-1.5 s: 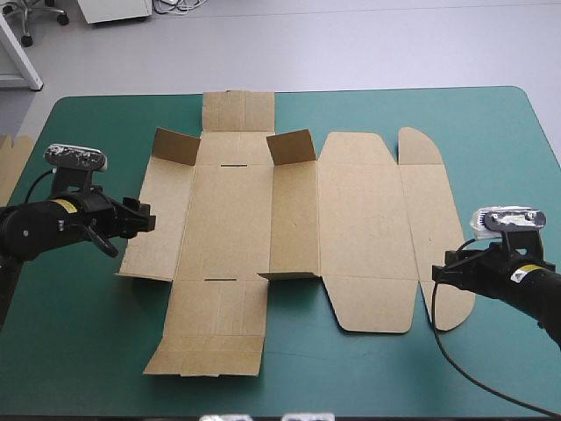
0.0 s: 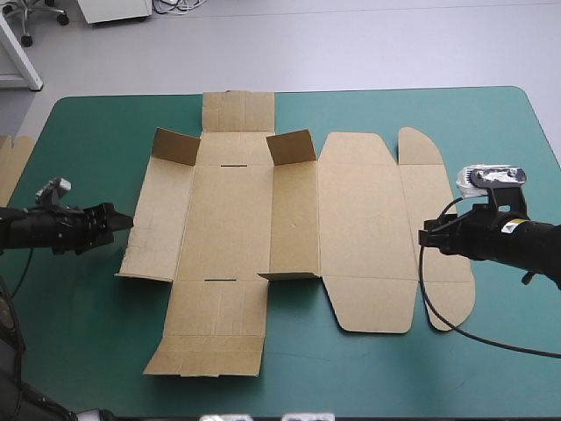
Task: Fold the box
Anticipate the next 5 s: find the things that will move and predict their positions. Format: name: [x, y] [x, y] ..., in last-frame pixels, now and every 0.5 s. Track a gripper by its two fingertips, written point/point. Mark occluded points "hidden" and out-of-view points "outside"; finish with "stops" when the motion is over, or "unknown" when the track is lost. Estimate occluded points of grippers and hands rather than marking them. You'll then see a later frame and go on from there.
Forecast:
brown cardboard box: [291, 233] [292, 233] [292, 233] [293, 233] [288, 247] [282, 262] [274, 251] [258, 246] [260, 248] [263, 251] [266, 254]
left gripper: [133, 221]/[131, 226] [152, 224]/[146, 231] [165, 225]/[158, 232] [166, 220]/[163, 224] [168, 209]/[165, 212] [171, 196]/[167, 198] [183, 176]/[180, 175] [200, 164]/[197, 163] [207, 161]/[205, 162] [214, 158]/[213, 161] [222, 157]/[222, 162]
right gripper: [426, 234]/[426, 239] [426, 236]/[426, 241] [425, 237]/[425, 242] [425, 238]/[425, 243] [426, 236]/[426, 241] [426, 234]/[426, 240] [425, 236]/[425, 242] [426, 238]/[426, 243] [430, 235]/[430, 241] [434, 233]/[434, 238] [437, 224]/[437, 230]

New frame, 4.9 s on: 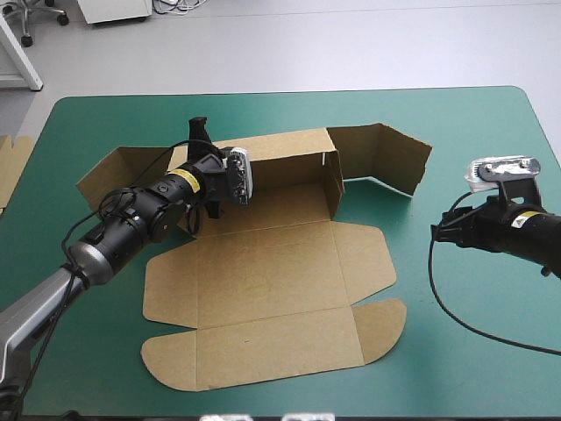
brown cardboard box: [265, 253] [269, 260] [273, 267] [274, 267] [274, 267] [275, 268] [277, 268] [280, 268] [279, 268] [276, 268] [271, 269]
left gripper: [219, 155]/[219, 160] [236, 166]/[234, 171] [252, 176]/[249, 182] [253, 176]/[250, 181] [253, 175]/[251, 180] [255, 174]/[252, 179] [257, 173]/[254, 178] [260, 170]/[258, 175] stops
right gripper: [437, 231]/[437, 236] [435, 197]/[435, 202] [432, 164]/[432, 169] [416, 153]/[416, 158] [399, 143]/[399, 148] [387, 137]/[387, 142] [387, 145]/[387, 150] [402, 148]/[402, 153] [418, 154]/[418, 159] [410, 172]/[410, 177] [388, 184]/[388, 189]

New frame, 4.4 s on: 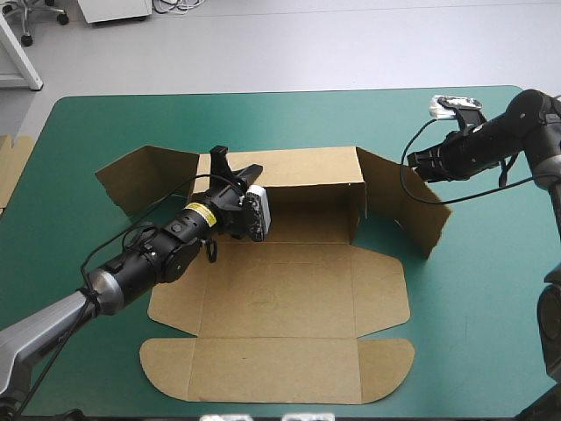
brown cardboard box: [277, 268] [272, 269] [268, 269] [267, 269] [266, 269] [266, 269] [266, 269] [267, 269] [270, 268] [273, 267] [278, 266]
left gripper: [262, 168]/[259, 173] [263, 167]/[260, 172] [263, 167]/[260, 172] [263, 167]/[260, 172] [263, 167]/[260, 172] [264, 167]/[261, 173] [264, 168]/[261, 173] [265, 165]/[262, 170] [266, 161]/[263, 166] [268, 159]/[266, 164] [271, 158]/[268, 163]
right gripper: [416, 168]/[416, 174] [394, 180]/[394, 186] [378, 205]/[378, 210] [373, 222]/[373, 227] [353, 226]/[355, 232] [347, 215]/[349, 220] [339, 209]/[340, 215] [337, 206]/[338, 211] [340, 200]/[341, 205] [344, 194]/[344, 199] [345, 193]/[346, 198]

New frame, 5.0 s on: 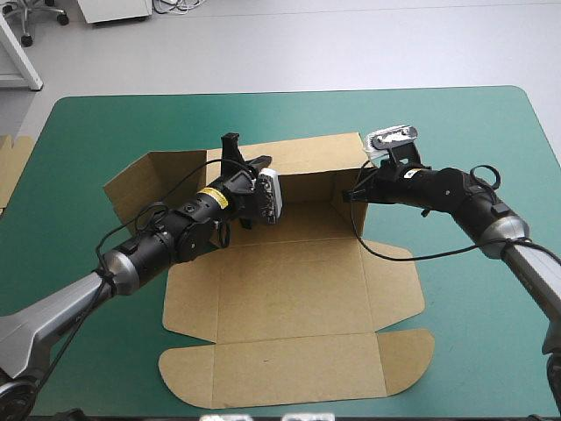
brown cardboard box: [278, 266] [285, 261] [285, 262] [283, 261] [295, 260] [303, 262] [312, 261] [315, 264] [315, 262] [314, 264] [315, 272]
left gripper: [271, 158]/[268, 163] [272, 154]/[269, 159] [276, 152]/[274, 159] [275, 135]/[282, 167] [264, 117]/[280, 150] [192, 93]/[219, 120] [150, 130]/[160, 162] [147, 137]/[156, 166] stops
right gripper: [345, 193]/[346, 198] [347, 185]/[348, 190] [344, 182]/[345, 187] [345, 176]/[346, 181] [356, 169]/[357, 175] [362, 166]/[363, 171] [376, 153]/[377, 158] [376, 155]/[378, 160] [363, 148]/[365, 153] [359, 152]/[361, 157] [379, 199]/[381, 204]

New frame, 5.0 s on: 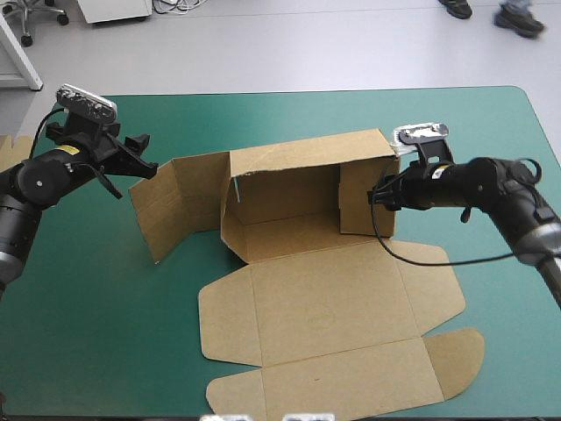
brown cardboard box: [315, 273] [315, 278] [315, 278] [315, 277] [303, 276] [313, 280] [326, 283] [321, 272] [317, 266] stops
right gripper: [380, 201]/[381, 206] [380, 233]/[381, 238] [380, 231]/[380, 236] [374, 215]/[374, 220] [370, 208]/[371, 213] [377, 200]/[378, 205] [384, 192]/[386, 197] [369, 183]/[371, 188] [375, 158]/[377, 163] [366, 173]/[367, 179] [355, 181]/[357, 186]

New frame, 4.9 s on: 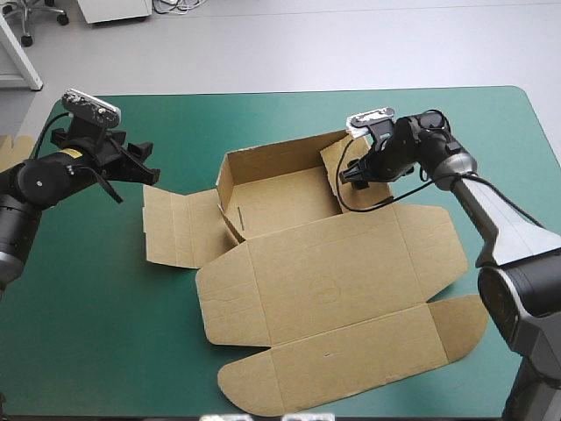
brown cardboard box: [316, 266] [316, 266] [318, 266] [327, 267] [342, 228] [317, 200] [313, 194] [343, 200] [354, 201] stops
left gripper: [152, 146]/[160, 173] [153, 146]/[160, 174] [153, 148]/[160, 175] [153, 152]/[160, 178] [123, 168]/[135, 184] [124, 182]/[128, 191] [148, 170]/[150, 175] [200, 133]/[201, 139] [230, 113]/[231, 120] [243, 98]/[243, 105] [241, 89]/[242, 96]
right gripper: [355, 182]/[357, 187] [357, 173]/[359, 177] [362, 172]/[365, 176] [373, 173]/[377, 175] [402, 138]/[408, 139] [410, 100]/[415, 102] [406, 93]/[412, 96] [405, 100]/[410, 103] stops

